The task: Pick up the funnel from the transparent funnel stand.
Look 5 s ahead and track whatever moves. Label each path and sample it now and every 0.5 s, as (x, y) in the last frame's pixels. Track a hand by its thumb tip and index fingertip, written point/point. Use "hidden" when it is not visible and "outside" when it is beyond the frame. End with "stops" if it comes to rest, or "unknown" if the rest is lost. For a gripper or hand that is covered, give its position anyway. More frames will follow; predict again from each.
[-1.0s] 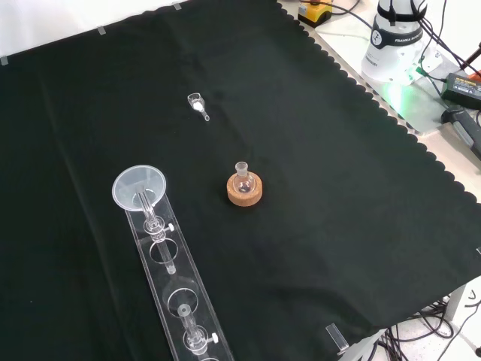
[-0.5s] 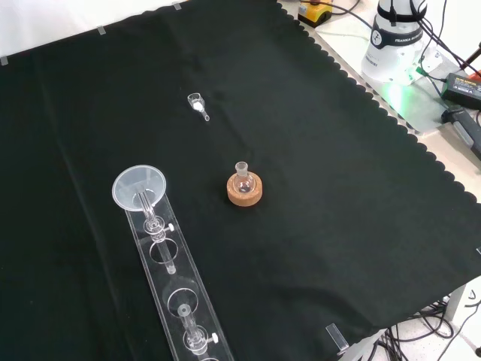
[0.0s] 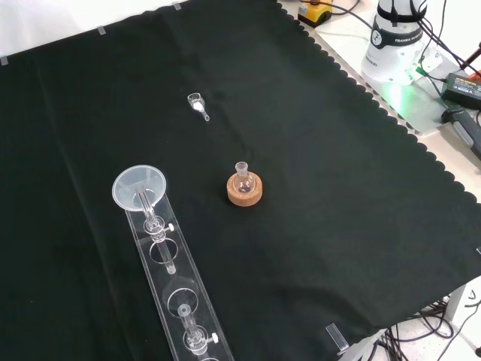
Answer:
five-fingered robot hand: outside outside outside (209, 62)/(122, 36) (170, 107)/(78, 86) (162, 154)/(77, 144) (166, 166)/(86, 159) (170, 184)/(91, 179) (177, 195)/(102, 193) (177, 191)/(102, 189) (178, 193)/(103, 193)

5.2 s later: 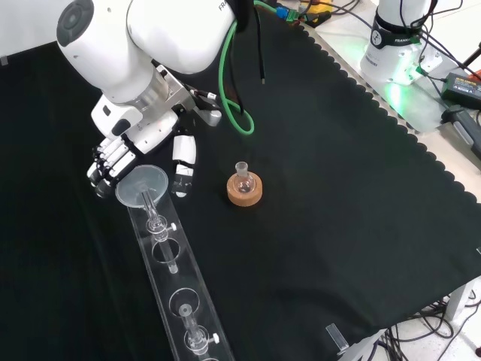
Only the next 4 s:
translucent plastic funnel: (143, 189) (143, 189) (146, 188) (148, 187) (150, 186) (149, 185) (148, 185) (147, 170) (145, 150)
five-fingered robot hand: (179, 194)/(104, 194) (174, 196)/(90, 195) (190, 208)/(109, 207) (189, 213)/(107, 210) (182, 213)/(104, 209) (175, 210)/(108, 202) (170, 208)/(113, 196) (167, 193)/(112, 176) (165, 171)/(109, 153)

